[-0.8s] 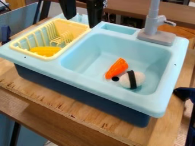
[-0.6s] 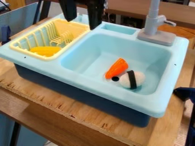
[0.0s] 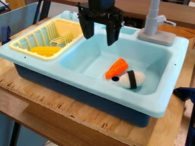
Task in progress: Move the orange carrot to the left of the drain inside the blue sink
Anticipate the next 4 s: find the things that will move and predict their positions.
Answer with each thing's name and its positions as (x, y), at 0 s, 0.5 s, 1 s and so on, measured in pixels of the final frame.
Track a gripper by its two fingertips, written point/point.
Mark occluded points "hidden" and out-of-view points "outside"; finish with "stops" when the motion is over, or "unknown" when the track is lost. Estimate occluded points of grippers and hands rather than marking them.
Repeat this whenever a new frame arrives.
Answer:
orange carrot: (117, 68) (117, 68) (117, 68) (116, 68) (114, 68) (104, 60) (97, 59) (101, 63) (101, 62)
black gripper: (88, 38)/(110, 45) (93, 56)/(113, 63) (97, 66)/(117, 73) (103, 68)/(121, 76) (107, 72)/(118, 77) (96, 64)/(109, 69) (89, 63)/(101, 68) (94, 67)/(106, 72) (88, 64)/(108, 72)

